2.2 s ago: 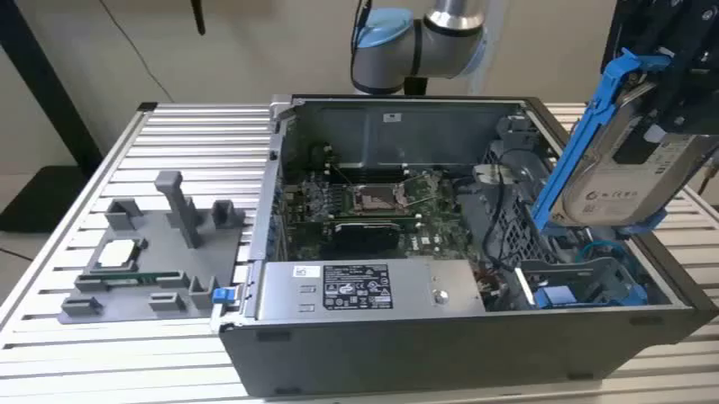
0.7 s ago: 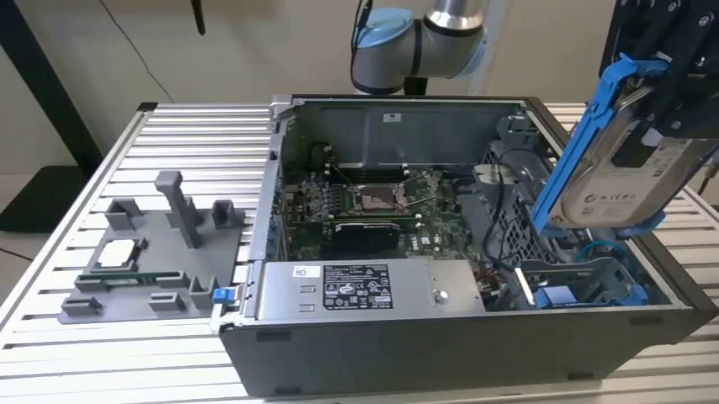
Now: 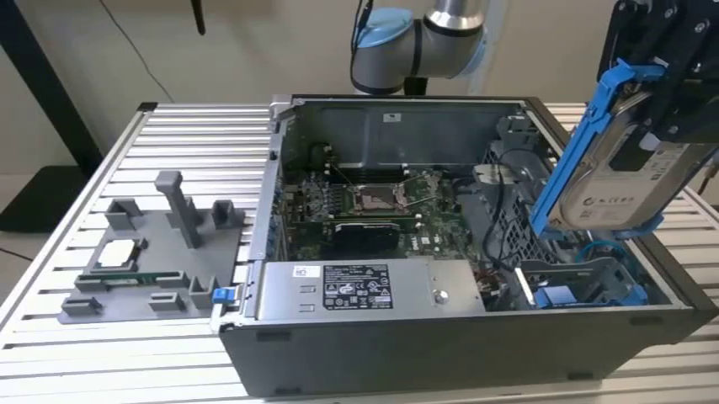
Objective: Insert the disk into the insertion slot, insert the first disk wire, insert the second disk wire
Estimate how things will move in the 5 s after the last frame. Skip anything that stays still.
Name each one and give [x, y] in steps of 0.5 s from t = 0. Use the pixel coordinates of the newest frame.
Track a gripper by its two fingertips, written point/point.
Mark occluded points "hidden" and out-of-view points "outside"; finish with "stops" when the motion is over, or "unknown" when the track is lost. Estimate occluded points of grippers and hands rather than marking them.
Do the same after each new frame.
hard disk in blue caddy: [629, 157] [628, 160] [627, 163] [625, 166] [623, 169] [621, 173] [620, 175] [618, 179] [617, 183] stops
gripper: [623, 158]/[623, 158] [622, 161]/[622, 161] [620, 164]/[620, 164] [619, 167]/[619, 167] [617, 170]/[617, 170] [616, 173]/[616, 173] [614, 176]/[614, 176] [612, 180]/[612, 180] [611, 184]/[611, 184] stops

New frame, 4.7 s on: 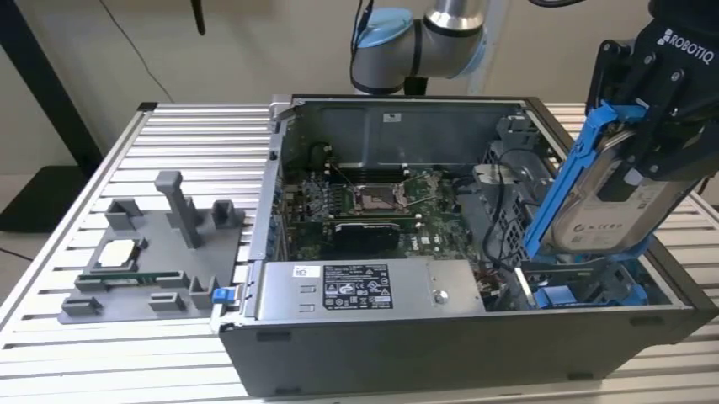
hard disk in blue caddy: [616, 187] [616, 188] [616, 188] [614, 191] [612, 195] [610, 199] [608, 203] [609, 209] [610, 213] [608, 217] [606, 221]
gripper: [611, 189]/[611, 189] [610, 190]/[610, 190] [610, 190]/[610, 190] [609, 191]/[609, 191] [607, 195]/[607, 195] [604, 201]/[604, 201] [605, 205]/[605, 205] [605, 209]/[605, 209] [607, 214]/[607, 214] [605, 218]/[605, 218] [602, 222]/[602, 222]

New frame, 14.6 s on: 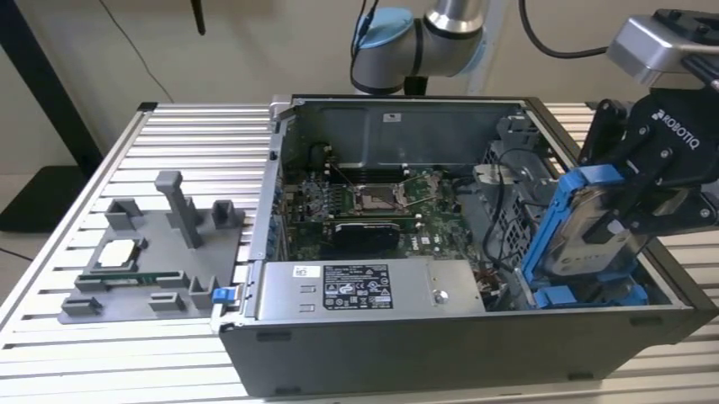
gripper: [593, 230]/[593, 230] [589, 228]/[589, 228] [590, 230]/[590, 230] [588, 229]/[588, 229] [587, 230]/[587, 230] [585, 222]/[594, 236] [576, 186]/[624, 263] [576, 185]/[624, 262] [577, 183]/[626, 260] [581, 176]/[632, 254] [587, 167]/[640, 245]

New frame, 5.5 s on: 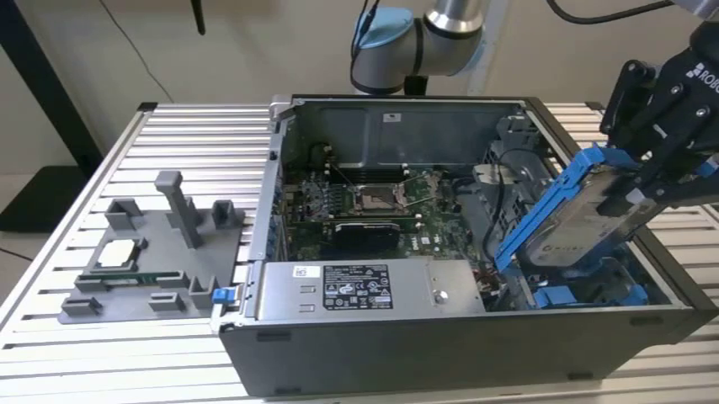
hard disk in blue caddy: [588, 212] [588, 212] [588, 211] [588, 211] [590, 206] [594, 204] [604, 209] [608, 213] [609, 215] [610, 218] [611, 221]
gripper: [593, 156]/[649, 235] [596, 151]/[654, 229] [597, 150]/[654, 229] [600, 158]/[647, 223] [613, 193]/[613, 193] [618, 188]/[618, 188] [628, 194]/[628, 194] [643, 202]/[643, 202] [647, 206]/[647, 206] [645, 205]/[645, 205] [641, 205]/[641, 205]

